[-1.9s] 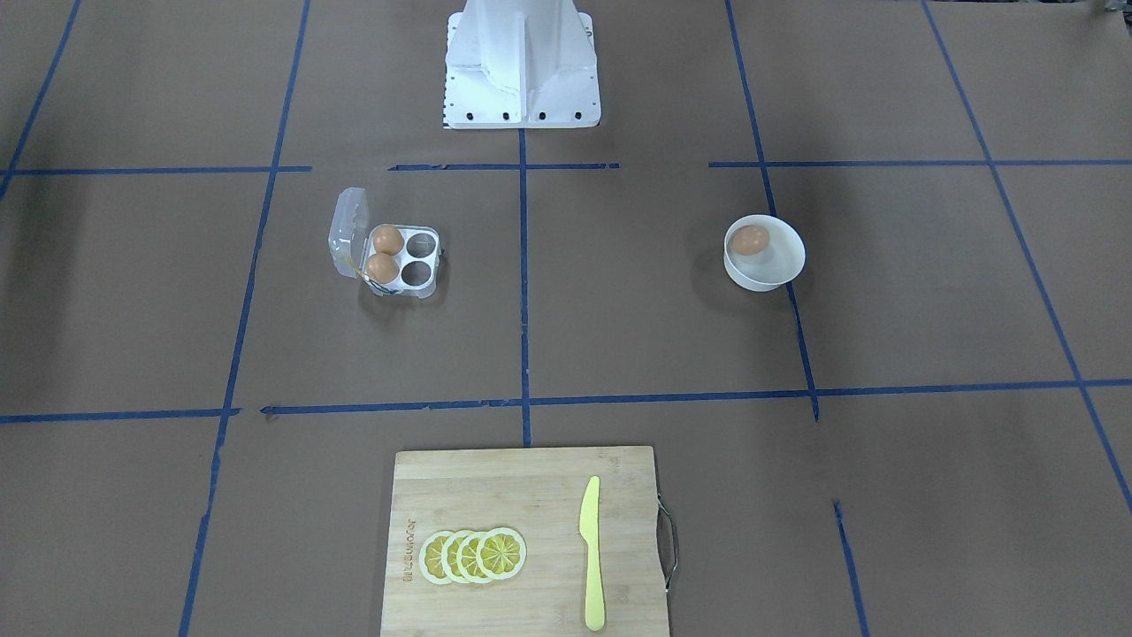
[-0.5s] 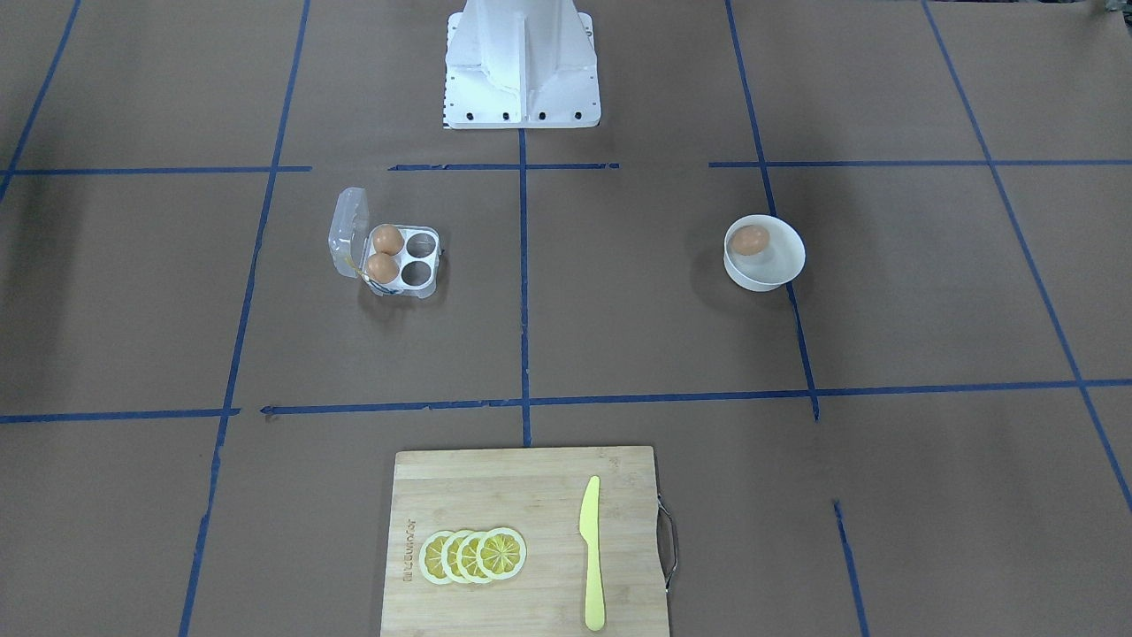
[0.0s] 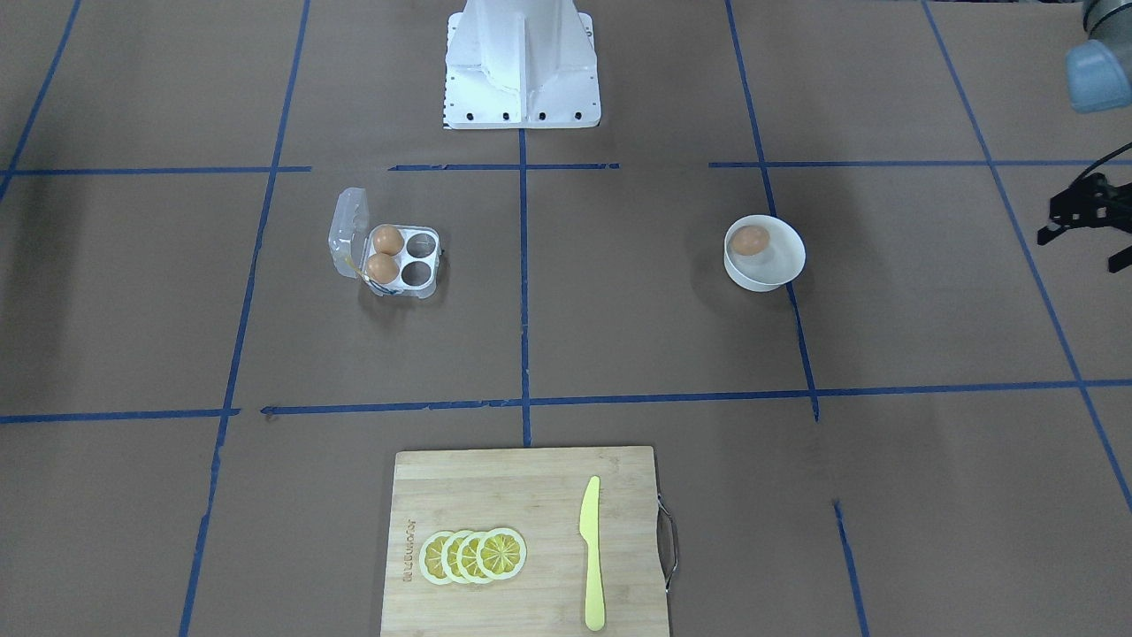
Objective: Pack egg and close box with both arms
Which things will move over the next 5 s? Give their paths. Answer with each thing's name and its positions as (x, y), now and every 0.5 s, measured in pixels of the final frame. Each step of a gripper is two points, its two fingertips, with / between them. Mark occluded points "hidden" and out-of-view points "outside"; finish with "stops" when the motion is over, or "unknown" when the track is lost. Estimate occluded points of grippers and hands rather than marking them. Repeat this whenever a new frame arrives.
robot's left gripper: (1106, 266)/(1040, 239) (928, 282)/(877, 240) (821, 279)/(779, 235) (789, 270)/(755, 230) (776, 264)/(749, 229) (767, 259)/(741, 224) (765, 258)/(739, 223) (769, 265)/(742, 230) (767, 263)/(741, 229) stops

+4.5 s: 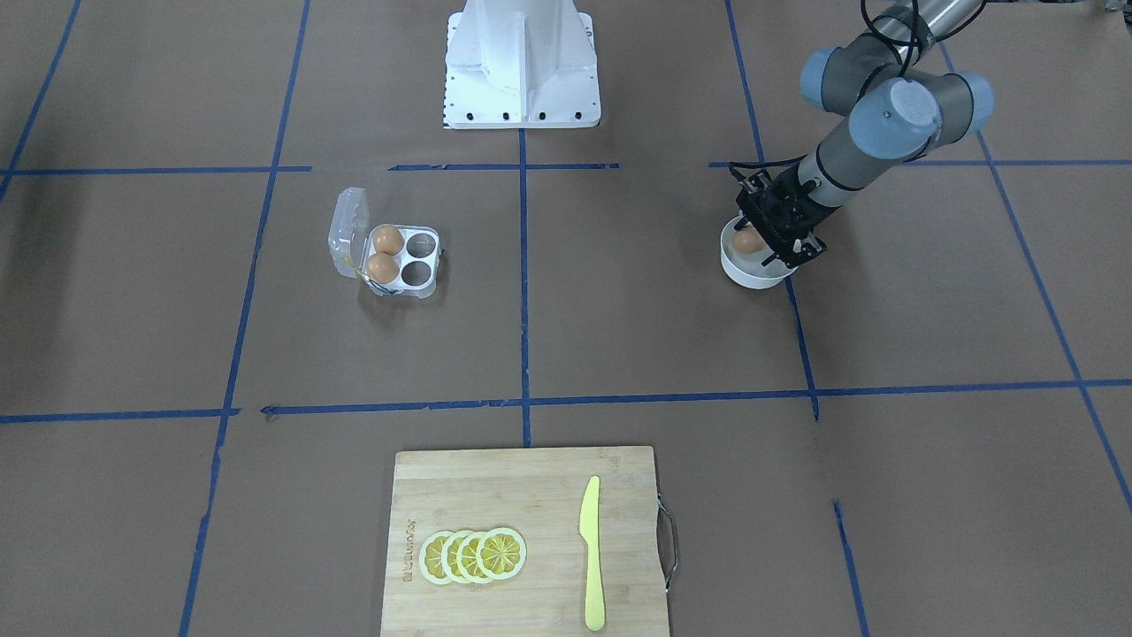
brown egg: (748, 241) (752, 238) (757, 236) (754, 235) (744, 235) (670, 235) (560, 235) (491, 239) (422, 242) (406, 245) (409, 244)
robot's left gripper: (765, 262)/(740, 228) (762, 258)/(739, 227) (766, 253)/(747, 230) (776, 253)/(756, 231) (771, 249)/(748, 226) (699, 259)/(673, 238) (573, 245)/(545, 228) (469, 234)/(437, 222) (428, 248)/(396, 239) (422, 252)/(390, 243) (436, 253)/(376, 236)

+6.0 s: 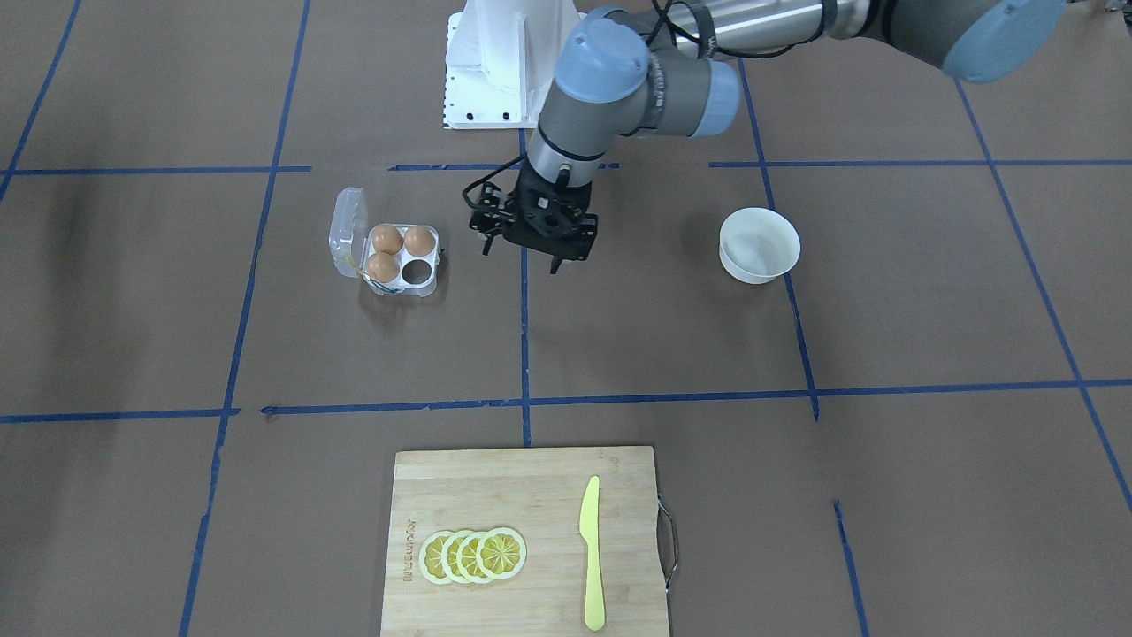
robot's left gripper: (549, 270)/(487, 252) (785, 301)/(719, 277) (951, 313)/(879, 285) (1010, 319)/(935, 288) (1020, 316)/(942, 285) (1089, 303)/(1010, 278) outside/(1110, 267) outside outside outside outside
robot's right gripper: outside (75, 260)/(9, 268) (245, 254)/(185, 256) (461, 225)/(402, 222) (495, 206)/(432, 203) (366, 209)/(301, 204) (101, 234)/(24, 237) outside outside stops

